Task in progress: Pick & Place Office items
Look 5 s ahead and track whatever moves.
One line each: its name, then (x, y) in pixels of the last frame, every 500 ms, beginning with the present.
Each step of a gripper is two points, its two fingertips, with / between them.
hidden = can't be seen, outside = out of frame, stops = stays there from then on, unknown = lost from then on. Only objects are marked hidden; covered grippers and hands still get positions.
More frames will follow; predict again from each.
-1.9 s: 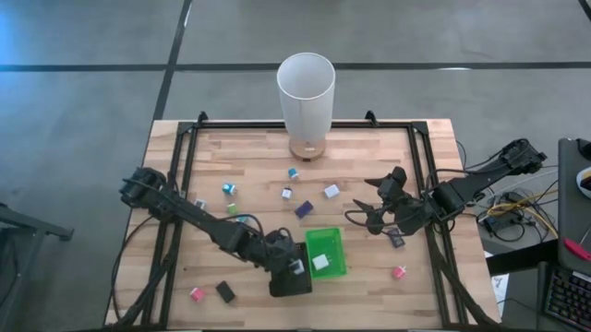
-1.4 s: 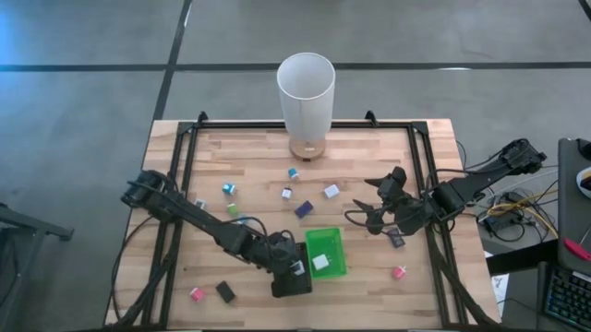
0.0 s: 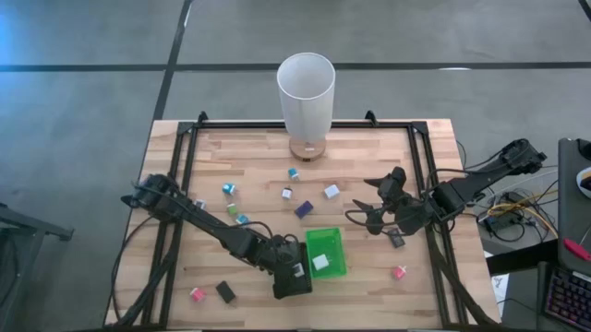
black charger with barcode label: (295, 271) (295, 272) (294, 280) stops
robot's left gripper: (293, 269)/(295, 277) (294, 270)/(296, 280) (294, 272)/(296, 284) (304, 257)/(305, 272) (279, 213)/(281, 229) (262, 202)/(262, 217) (256, 193)/(258, 207) (255, 190)/(257, 203) (249, 179)/(254, 190) stops

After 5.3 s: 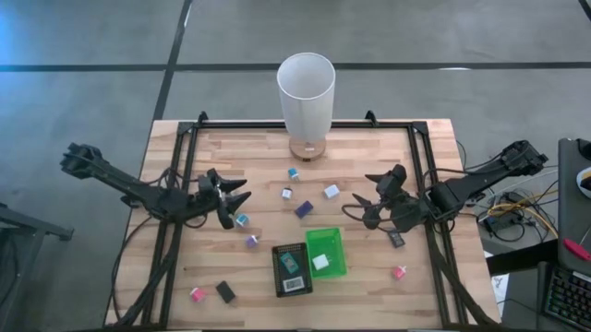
robot's left gripper: (247, 182)/(251, 193) (247, 182)/(251, 193) (247, 182)/(251, 193) (251, 190)/(252, 201) (252, 194)/(252, 205) stops
robot's right gripper: (353, 194)/(364, 177) (349, 191)/(361, 175) (348, 191)/(360, 174) (347, 190)/(358, 173) (346, 189)/(357, 172) (344, 200)/(352, 181) (351, 192)/(361, 175) (353, 194)/(357, 175) (344, 197)/(343, 179) (348, 197)/(347, 179) (352, 193)/(354, 174)

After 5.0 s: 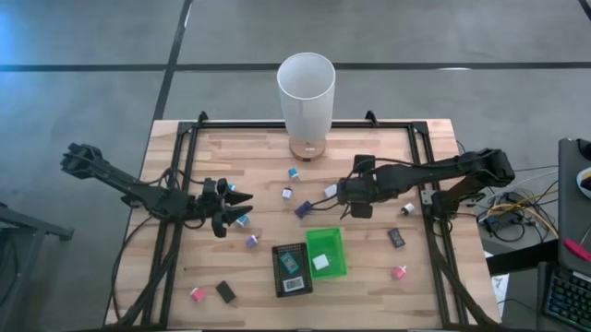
white charger: (331, 191) (331, 191) (331, 191) (331, 191) (331, 191) hidden hidden hidden hidden (338, 208) (335, 221)
robot's right gripper: (352, 193)/(354, 174) (352, 192)/(354, 173) (352, 192)/(355, 173) (351, 192)/(355, 174) (342, 201)/(341, 182) (344, 197)/(340, 179) (338, 201)/(332, 185) (328, 199)/(327, 191) (344, 187)/(344, 180) (333, 209)/(335, 199) (336, 222)/(337, 213)

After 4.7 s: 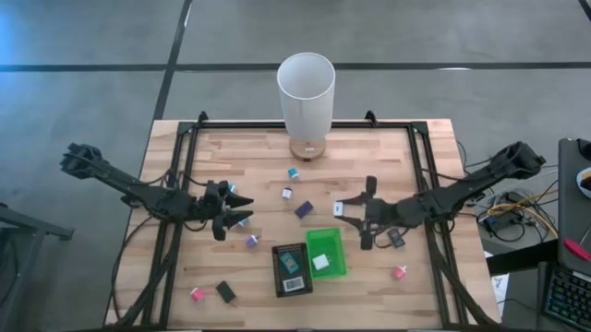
white charger: (338, 208) (333, 227) (329, 246) hidden hidden hidden (317, 245) stops
robot's left gripper: (253, 202)/(253, 213) (245, 189)/(244, 203) (245, 189)/(243, 202) (246, 191)/(244, 203) (246, 191)/(244, 203) (247, 192)/(246, 205) (249, 193)/(248, 207) (254, 199)/(254, 212) (252, 190)/(254, 203) stops
robot's right gripper: (335, 215)/(336, 205) (333, 238)/(332, 230) (325, 254)/(327, 246) (323, 255)/(326, 247) (313, 259)/(318, 240) (323, 239)/(331, 218) (345, 213)/(357, 195) (358, 196)/(373, 179) (368, 191)/(383, 174) (368, 209)/(382, 196) (380, 226)/(397, 217)

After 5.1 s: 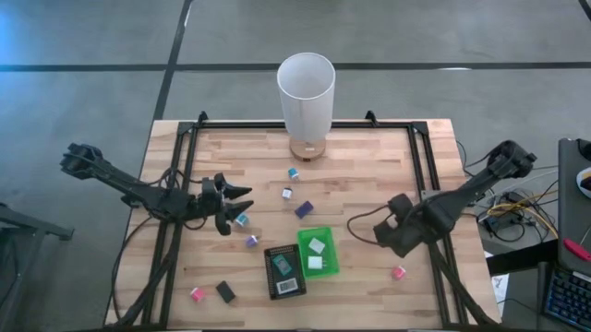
robot's right gripper: (383, 228)/(400, 220) (391, 241)/(408, 232) (390, 242)/(407, 233) (390, 245)/(406, 237) (389, 245)/(405, 238) (391, 245)/(397, 242) (391, 243)/(397, 239) (387, 227)/(393, 222) (375, 226)/(379, 219) (349, 223)/(353, 216) (342, 219)/(346, 211)

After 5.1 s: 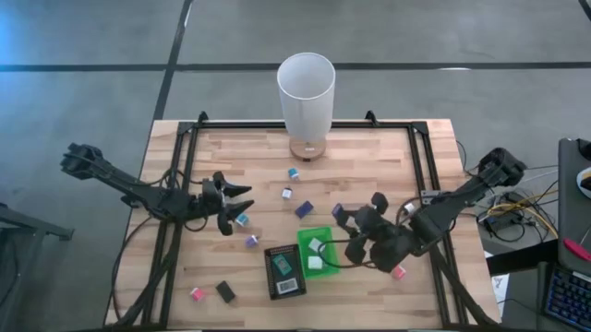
dark purple charger: (339, 212) (330, 233) (326, 235) (322, 237) (319, 237) (314, 229) (313, 231) (308, 231) (305, 230) (302, 230) (299, 230)
robot's left gripper: (252, 189)/(254, 202) (264, 198)/(267, 212) (287, 214)/(289, 229) (290, 214)/(293, 229) (297, 213)/(300, 227) (299, 217)/(300, 232) (298, 215)/(300, 232) (298, 210)/(301, 229) (301, 212)/(303, 231) (301, 217)/(302, 236) (301, 218)/(302, 237)
robot's right gripper: (338, 222)/(343, 214) (326, 241)/(327, 232) (319, 246)/(319, 237) (317, 243)/(318, 234) (315, 243)/(316, 234) (312, 238)/(312, 230) (312, 239)/(312, 230) (311, 238)/(311, 230) (296, 241)/(296, 232) (292, 238)/(293, 229) (292, 237)/(293, 228)

